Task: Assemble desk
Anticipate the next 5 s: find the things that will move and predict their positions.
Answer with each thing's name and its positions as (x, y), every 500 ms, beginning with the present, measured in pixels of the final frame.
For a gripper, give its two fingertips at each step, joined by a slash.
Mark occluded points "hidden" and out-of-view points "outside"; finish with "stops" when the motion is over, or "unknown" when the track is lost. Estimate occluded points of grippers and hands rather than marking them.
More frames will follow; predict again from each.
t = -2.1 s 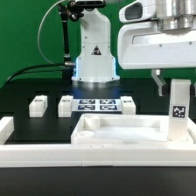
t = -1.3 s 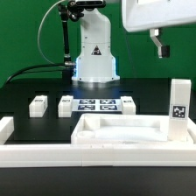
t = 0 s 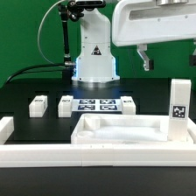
white desk leg: (128, 106) (128, 106) (128, 106) (128, 106) (128, 106) (128, 106) (127, 106) (124, 95) (115, 84) (104, 78) (103, 70)
gripper: (154, 69)/(190, 65) (132, 84)/(162, 82) (128, 86)/(158, 83) (114, 100)/(140, 99) (116, 107)/(142, 106) (117, 110)/(140, 109) (122, 109)/(134, 109) (122, 104)/(133, 104) (106, 78)/(119, 77) (98, 80)/(111, 79) (89, 54)/(104, 52)

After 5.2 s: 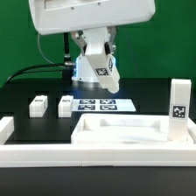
white desk leg: (103, 67) (106, 81) (106, 90) (98, 94) (91, 98) (88, 101) (87, 101) (87, 101) (83, 105) (83, 106) (83, 107)
white desk top: (131, 132) (131, 132) (131, 132) (132, 132) (132, 131) (132, 131) (132, 131) (132, 131) (128, 132) (126, 132) (126, 132)
white desk leg: (179, 111) (179, 111) (179, 111) (180, 110) (180, 110) (181, 110) (181, 110) (181, 110) (176, 110) stops
gripper: (91, 55)/(107, 54) (95, 62)/(112, 61) (98, 68)/(115, 67) (79, 65)/(96, 65) (77, 71)/(94, 72) (81, 79)/(98, 79) (80, 79)/(97, 79) (80, 79)/(97, 80) (75, 83)/(91, 84) (73, 84)/(93, 85) (65, 84)/(102, 86)

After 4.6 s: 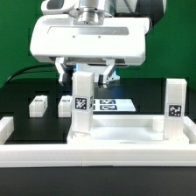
white desk leg: (83, 107) (83, 107) (83, 107) (83, 107) (84, 107) (88, 106) (95, 107) (96, 107) (95, 108) stops
white desk top: (126, 132) (126, 132) (126, 132) (126, 132) (127, 132) (131, 132) (134, 133) stops
white desk leg: (175, 110) (175, 110) (175, 110) (175, 110) (176, 110) (181, 109) (185, 110) stops
gripper: (72, 84)/(94, 86) (65, 84)/(102, 86) (58, 80)/(96, 81) (66, 76)/(103, 74) (67, 87)/(105, 86) (79, 86)/(94, 87) (89, 88)/(97, 90) (98, 89)/(97, 92) (91, 89)/(111, 91) (80, 91)/(114, 90) (86, 92)/(104, 91)

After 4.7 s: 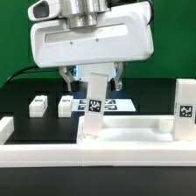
white desk leg: (95, 108) (93, 108) (91, 108) (90, 108) (91, 109) (91, 109) (91, 109) (92, 110) (92, 110) stops
gripper: (78, 92)/(113, 90) (86, 92)/(100, 92) (95, 91)/(98, 94) (97, 91)/(95, 95) (89, 92)/(109, 93) (74, 93)/(111, 91) (83, 93)/(98, 93) (89, 92)/(96, 94) (89, 92)/(94, 96) (79, 94)/(111, 94) (68, 95)/(107, 91)

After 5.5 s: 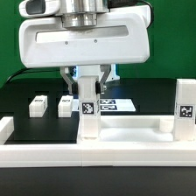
gripper: (79, 94)/(96, 93) (79, 92)/(88, 95) (80, 91)/(84, 95) (73, 89)/(100, 90) (73, 92)/(111, 92) (80, 91)/(106, 91) (85, 91)/(100, 92) (87, 90)/(91, 92) (85, 90)/(98, 92) (78, 89)/(108, 89) (73, 99)/(112, 97)

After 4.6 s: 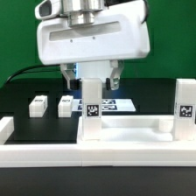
gripper: (77, 90)/(109, 89) (73, 99)/(112, 97) (83, 98)/(100, 98) (87, 97)/(97, 99) (88, 97)/(89, 100) (92, 98)/(87, 101) (93, 97)/(97, 101) (86, 98)/(106, 100) (83, 94)/(111, 95) (85, 95)/(96, 96) (90, 94)/(87, 97)

